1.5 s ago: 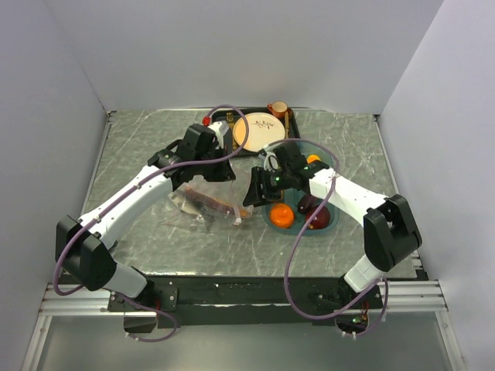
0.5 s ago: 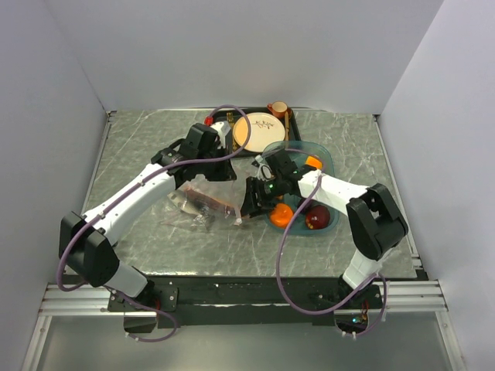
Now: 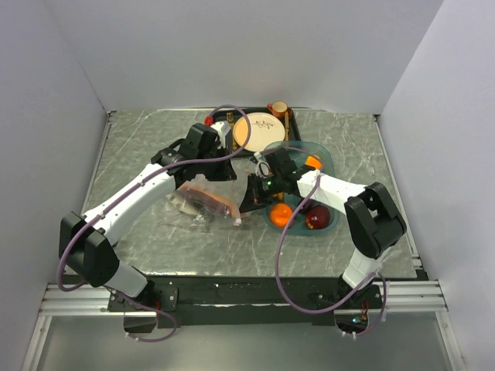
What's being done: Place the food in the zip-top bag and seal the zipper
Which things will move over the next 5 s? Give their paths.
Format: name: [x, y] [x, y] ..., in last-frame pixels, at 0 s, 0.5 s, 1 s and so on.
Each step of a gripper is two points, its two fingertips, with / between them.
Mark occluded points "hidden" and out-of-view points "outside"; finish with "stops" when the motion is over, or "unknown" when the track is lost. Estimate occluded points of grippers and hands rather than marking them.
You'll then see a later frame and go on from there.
robot's right gripper: [240, 211]/[240, 211] [237, 205]/[237, 205] [228, 193]/[228, 193] [227, 196]/[235, 199] [266, 174]/[276, 176] [295, 182]/[309, 193] [280, 180]/[296, 185] [270, 174]/[287, 175] [260, 173]/[277, 173] [269, 169]/[288, 170] [281, 172]/[296, 177]

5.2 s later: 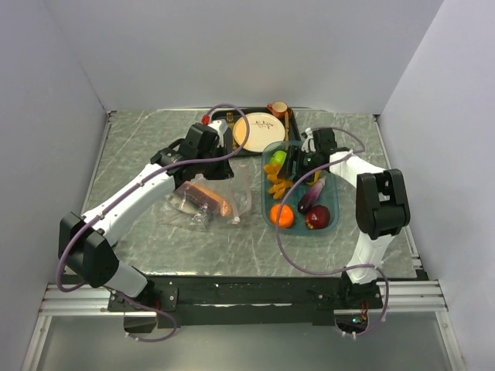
yellow-brown ginger root: [277, 181] [277, 184] [277, 187] [277, 190] [277, 191] [277, 191] [277, 193] [277, 193] [280, 187] [279, 181] [272, 180]
yellow-orange mango: [312, 169] [308, 168] [304, 166] [299, 165] [299, 165] [299, 165] [299, 165] hidden [302, 171] stops
robot's right gripper: [278, 176]/[292, 180] [275, 178]/[286, 181] [281, 188]/[281, 188] [285, 184]/[296, 187] [282, 188]/[293, 191] [279, 191]/[291, 194] [281, 194]/[295, 195] [284, 196]/[284, 196] [288, 190]/[288, 190] [288, 181]/[288, 181] [281, 180]/[281, 180]

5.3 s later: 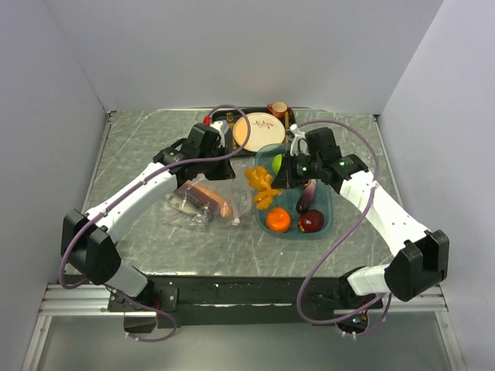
yellow-brown ginger root: [261, 187] [251, 199] [241, 191] [225, 194] [216, 200] stops
purple eggplant: [306, 197] [306, 197] [306, 197] [306, 197] [306, 197] [306, 197] [306, 197] [306, 196] [306, 196] [305, 191] [287, 195]
robot's right gripper: [273, 186]/[273, 186] [261, 196]/[261, 196] [247, 187]/[247, 187] [232, 186]/[233, 186] [231, 190]/[244, 191] [284, 175]/[305, 183] [296, 186]/[317, 197] [296, 194]/[313, 202] [299, 195]/[310, 200] [298, 188]/[309, 192] [283, 198]/[293, 198]

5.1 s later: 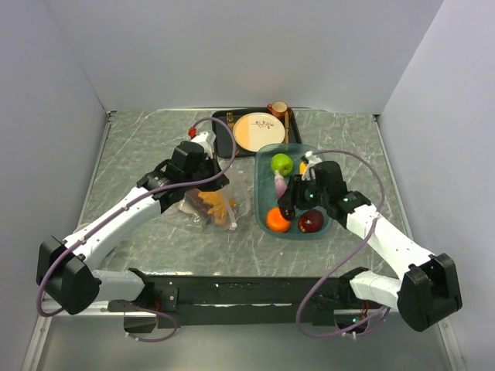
toy hot dog: [206, 202] [206, 202] [206, 202] [206, 202] [205, 203] [204, 204] [205, 203] [206, 202] [202, 200] [194, 199] [200, 203]
yellow-brown ginger root: [215, 203] [215, 203] [215, 203] [214, 203] [214, 204] [210, 205] [211, 204] [212, 205] [209, 202] [203, 201] [208, 203]
purple eggplant: [283, 196] [263, 210] [253, 209] [245, 203] [238, 199] [234, 203] [232, 197] [227, 196] [219, 194] [202, 187] [195, 197]
robot's left gripper: [228, 181]/[228, 181] [230, 180]/[230, 180] [232, 184]/[232, 184] [230, 183]/[230, 183] [227, 181]/[227, 181] [228, 181]/[228, 181] [228, 180]/[228, 180] [227, 180]/[227, 180] [211, 174]/[211, 174] [208, 170]/[208, 170] [223, 177]/[223, 177]
robot's right gripper: [279, 202]/[289, 201] [258, 218]/[267, 213] [248, 213]/[257, 209] [239, 204]/[248, 201] [231, 199]/[240, 198] [228, 205]/[236, 204] [224, 197]/[233, 197] [232, 190]/[251, 191] [283, 186]/[305, 192] [281, 202]/[302, 207] [273, 209]/[294, 210]

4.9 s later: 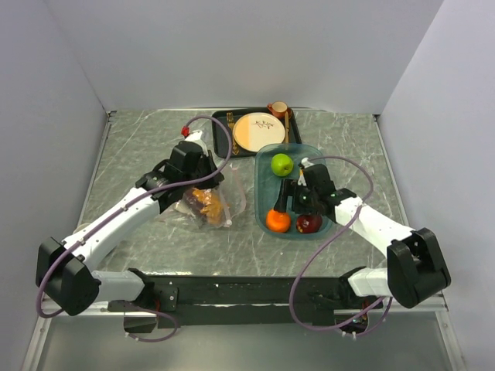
round orange: [278, 220] [280, 221] [281, 222] [281, 223] [281, 222] [276, 200] [254, 199] [237, 204] [225, 203] [226, 204] [222, 201]
robot's left gripper: [223, 177]/[223, 177] [223, 178]/[223, 178] [222, 178]/[222, 178] [222, 179]/[222, 179] [222, 179]/[222, 179] [222, 179]/[222, 179] [224, 180]/[224, 180] [226, 181]/[226, 181] [222, 179]/[222, 179] [218, 177]/[218, 177] [209, 173]/[209, 173]
robot's right gripper: [275, 208]/[295, 210] [270, 214]/[286, 214] [269, 208]/[289, 207] [270, 224]/[292, 220] [272, 224]/[292, 220] [267, 203]/[287, 201] [247, 197]/[264, 195] [228, 204]/[245, 203] [214, 201]/[233, 200] [232, 187]/[253, 186] [242, 196]/[252, 196]

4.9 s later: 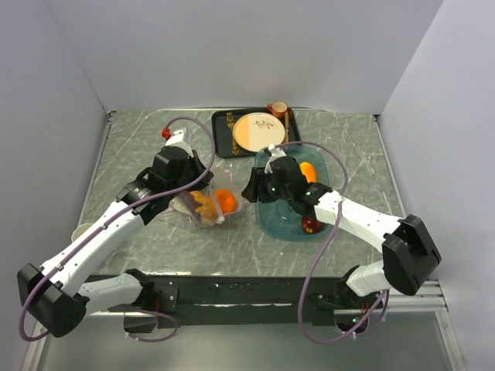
clear zip-top bag: [203, 196] [198, 196] [197, 196] [196, 196] [196, 186] [187, 176] [189, 192] [192, 207] [195, 207] [198, 209] [199, 209]
toy hot dog: [196, 202] [190, 201] [190, 201] [190, 201] [191, 197] [187, 198] [187, 208] [188, 218] [188, 218] stops
yellow-brown ginger root: [204, 205] [199, 205] [198, 205] [198, 205] [196, 195] [186, 194] [188, 205] [191, 215] stops
purple eggplant: [191, 196] [186, 196] [186, 196] [186, 196] hidden [188, 176] [186, 189] [185, 200] [185, 201] [190, 202] [190, 202]
round orange: [224, 201] [217, 201] [216, 202] [216, 202] [206, 187] [176, 177] [172, 189] [169, 200] [170, 200] [174, 201] [175, 202]
grey toy fish: [181, 207] [177, 207] [177, 207] [177, 207] [180, 200] [180, 195] [176, 211] [172, 226] stops
robot's left gripper: [212, 174]/[212, 174] [204, 172]/[204, 172] [203, 173]/[203, 173] [204, 173]/[204, 173] [199, 170]/[199, 170] [168, 154]/[168, 154] [164, 156]/[164, 156] [208, 172]/[208, 172] [218, 173]/[218, 173] [225, 179]/[225, 179] [226, 180]/[226, 180]
robot's right gripper: [243, 193]/[254, 192] [237, 203]/[245, 202] [233, 200]/[242, 199] [230, 203]/[235, 203] [226, 188]/[226, 188] [207, 167]/[207, 167] [205, 175]/[205, 175] [241, 199]/[251, 199] [288, 172]/[311, 179] [294, 177]/[317, 182] [294, 174]/[315, 178]

